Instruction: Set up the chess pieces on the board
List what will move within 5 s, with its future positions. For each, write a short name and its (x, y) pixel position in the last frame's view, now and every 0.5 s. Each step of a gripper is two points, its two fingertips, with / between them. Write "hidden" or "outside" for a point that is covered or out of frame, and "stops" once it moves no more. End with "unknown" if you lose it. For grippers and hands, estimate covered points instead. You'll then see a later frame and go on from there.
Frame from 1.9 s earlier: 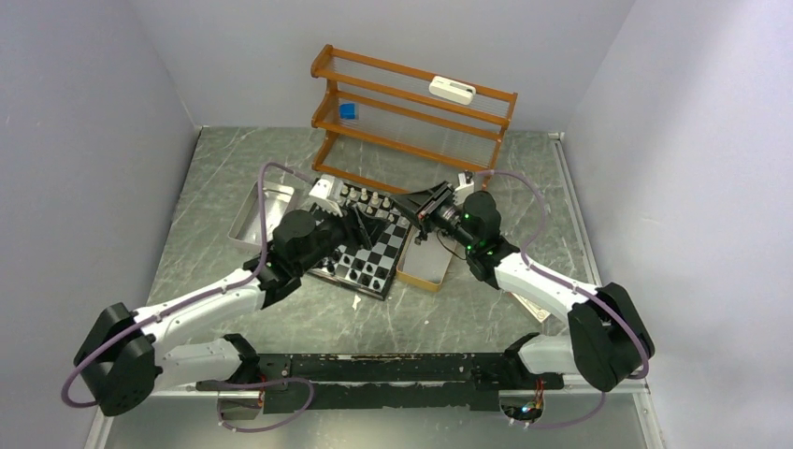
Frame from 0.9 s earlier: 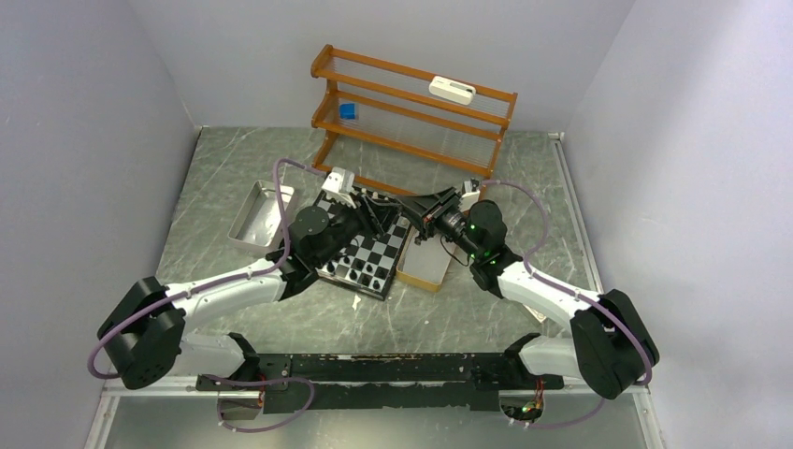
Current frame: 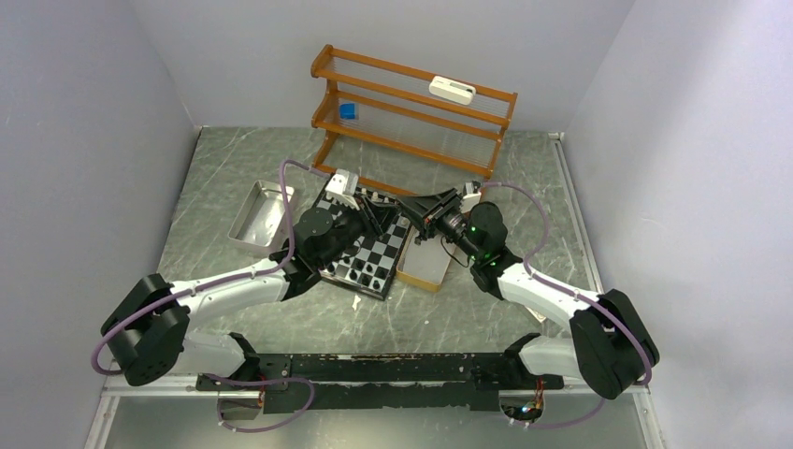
black chess piece: (395, 202) (392, 208) hidden hidden hidden hidden hidden hidden (296, 254) (296, 253) hidden
robot's left gripper: (396, 206)/(400, 207) (391, 205)/(394, 206) (377, 206)/(380, 207) (314, 228)/(317, 228) (280, 238)/(283, 237) (289, 252)/(292, 252) (292, 251)/(295, 250) (290, 253)/(296, 251) (286, 242)/(302, 238) (286, 207)/(319, 211) (285, 223)/(316, 235)
robot's right gripper: (399, 197)/(399, 201) (401, 205)/(401, 211) (404, 212)/(408, 222) (405, 225)/(423, 231) (409, 233)/(433, 234) (411, 236)/(435, 235) (411, 236)/(435, 235) (410, 236)/(435, 235) (415, 234)/(440, 235) (421, 236)/(449, 237) (429, 228)/(439, 226)

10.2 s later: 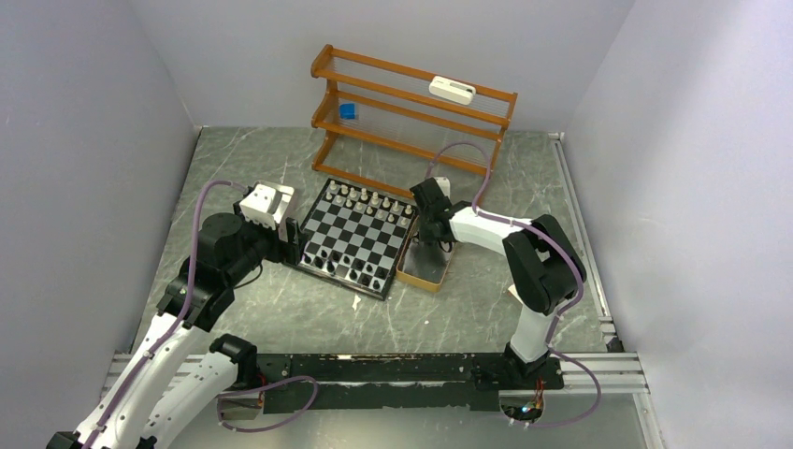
robot's left gripper: (276, 222)/(308, 233) (276, 222)/(308, 234) (274, 224)/(310, 232) (313, 224)/(338, 229) (315, 225)/(340, 229) (272, 207)/(302, 203) (255, 200)/(291, 199) (244, 191)/(281, 193) stops
robot's right gripper: (427, 236)/(436, 235) (430, 237)/(435, 237) (432, 235)/(436, 234) (422, 231)/(426, 230) (399, 228)/(402, 227) (349, 230)/(352, 228) (330, 229)/(333, 227) (307, 233)/(310, 231) (298, 237)/(301, 234) stops

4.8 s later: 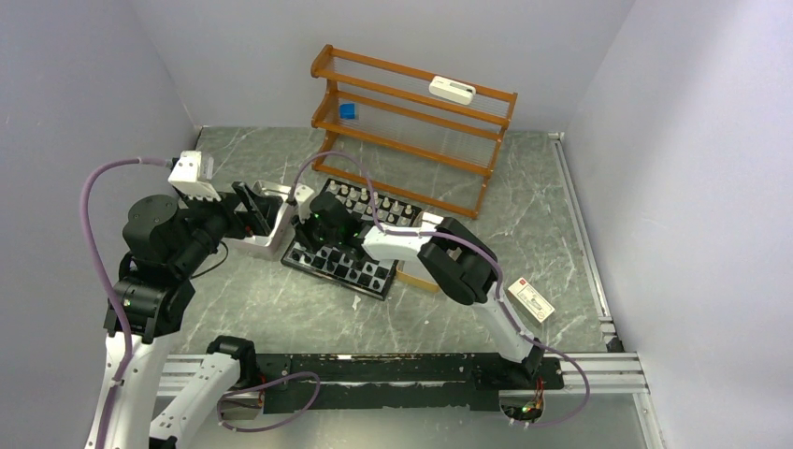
robot's left gripper: (243, 195)/(281, 197) (243, 195)/(281, 198) (241, 195)/(280, 197) (243, 198)/(281, 201) (253, 207)/(290, 212) (265, 227)/(299, 233) stops
robot's right gripper: (295, 239)/(298, 236) (295, 239)/(297, 236) (294, 241)/(297, 238) (288, 234)/(293, 229) (309, 214)/(318, 208) (405, 209)/(416, 207) (433, 228)/(442, 229) (423, 227)/(429, 230) stops

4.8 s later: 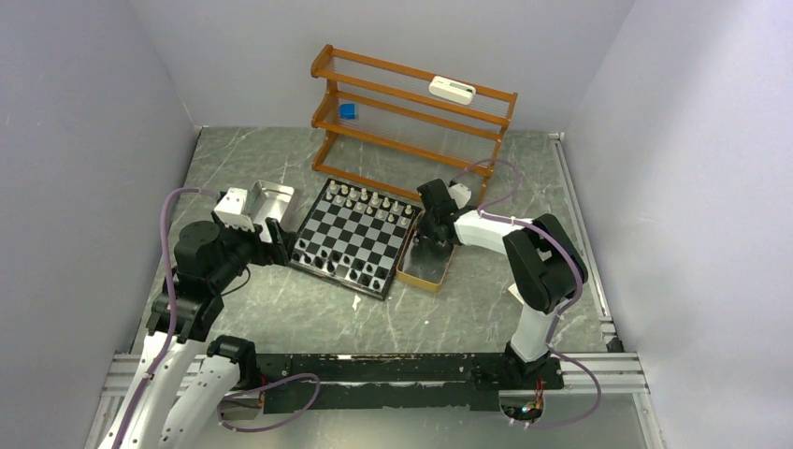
robot's left gripper: (263, 227)/(297, 233) (262, 226)/(296, 233) (261, 226)/(296, 233) (262, 227)/(297, 233) (282, 234)/(313, 236) (263, 203)/(296, 210) (267, 216)/(299, 215) stops
robot's right gripper: (421, 228)/(426, 231) (422, 229)/(426, 231) (424, 230)/(427, 231) (428, 219)/(431, 219) (391, 213)/(394, 212) (353, 239)/(356, 237) (332, 258)/(335, 255) stops

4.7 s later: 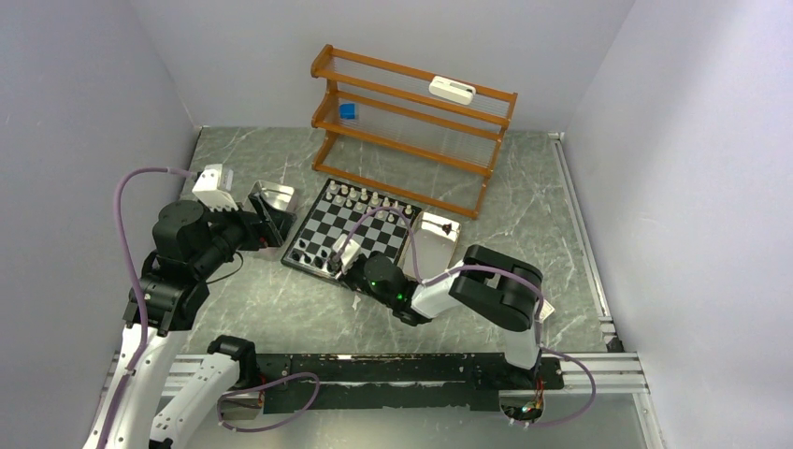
robot's left gripper: (262, 215)/(295, 215) (261, 215)/(294, 215) (261, 215)/(293, 215) (260, 215)/(293, 215) (261, 215)/(294, 214) (260, 215)/(294, 215) (260, 215)/(293, 215) (262, 220)/(295, 220) (271, 228)/(303, 233) stops
robot's right gripper: (331, 261)/(333, 258) (332, 263)/(335, 259) (332, 264)/(336, 260) (336, 266)/(340, 262) (337, 265)/(340, 261) (338, 267)/(341, 263) (337, 269)/(343, 262) (335, 259)/(348, 247) (359, 233)/(376, 225) (428, 225)/(438, 223) (441, 236)/(449, 233)

